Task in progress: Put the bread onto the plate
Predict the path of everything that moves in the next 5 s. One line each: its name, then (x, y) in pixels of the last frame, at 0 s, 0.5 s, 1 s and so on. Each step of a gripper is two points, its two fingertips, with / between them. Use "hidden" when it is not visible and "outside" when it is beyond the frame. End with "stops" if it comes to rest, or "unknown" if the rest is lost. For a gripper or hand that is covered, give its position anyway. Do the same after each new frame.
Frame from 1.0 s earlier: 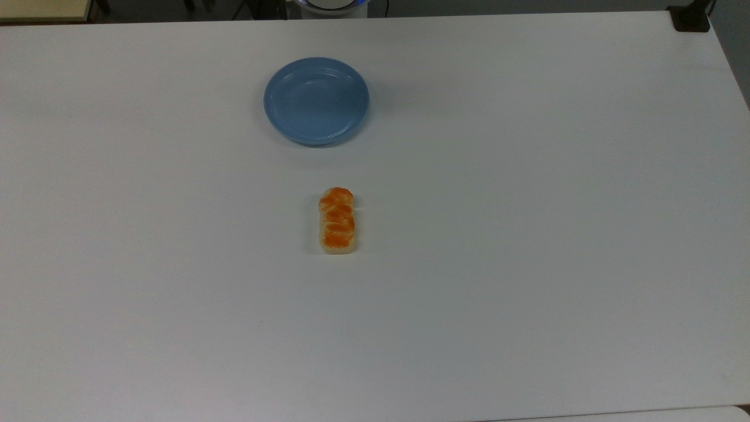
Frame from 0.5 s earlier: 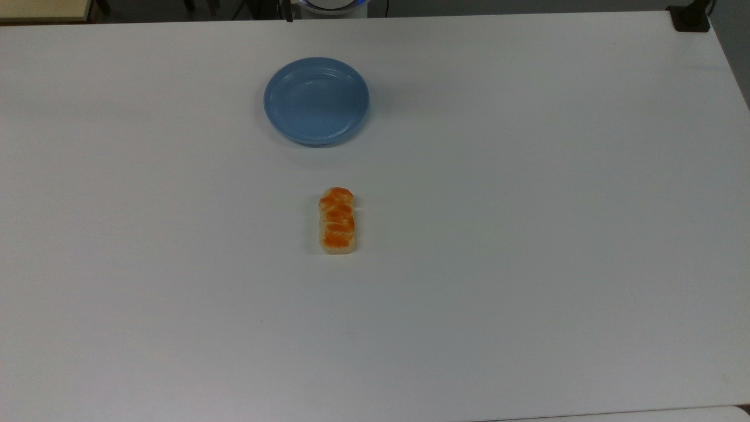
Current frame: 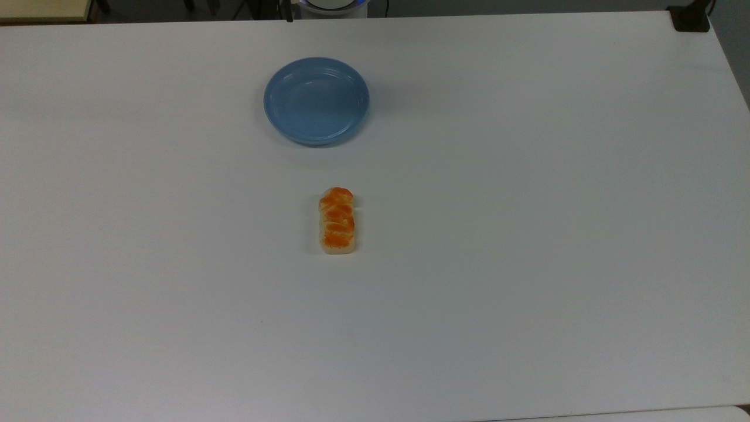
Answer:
golden bread roll: (337, 220) (337, 220) (337, 220) (337, 220) (337, 220) (337, 220) (337, 220) (337, 220) (337, 220) (337, 218) (333, 174)
black two-finger gripper: (214, 15)/(289, 20) (214, 14)/(289, 20) (223, 19)/(299, 24) (229, 26)/(302, 30) (231, 33)/(305, 34) (247, 69)/(317, 69) (282, 144)/(345, 145) (296, 193)/(355, 196) (308, 210)/(363, 212) (320, 214)/(352, 215) (324, 168)/(341, 169)

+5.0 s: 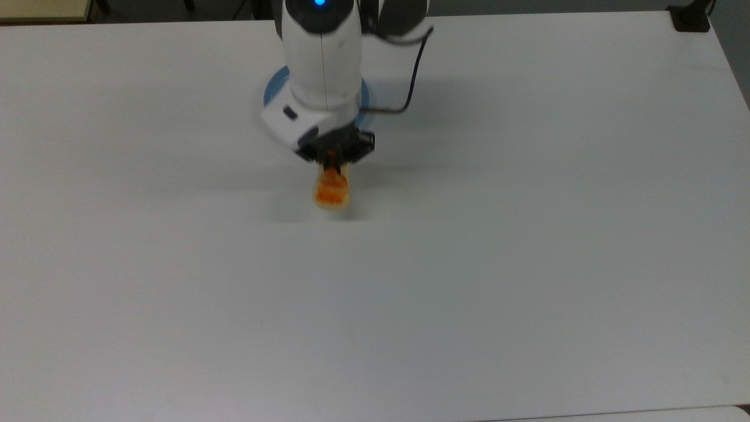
golden bread roll: (333, 177) (328, 89) (327, 85) (321, 98) (318, 104) stops
black two-finger gripper: (325, 171)/(341, 172) (321, 81)/(334, 83) (321, 78)/(333, 79) (314, 94)/(327, 95) (285, 87)/(330, 90) (264, 52)/(326, 57) (230, 23)/(302, 30) (218, 24)/(294, 28) (217, 22)/(294, 24) (209, 14)/(285, 20) (210, 19)/(286, 23)

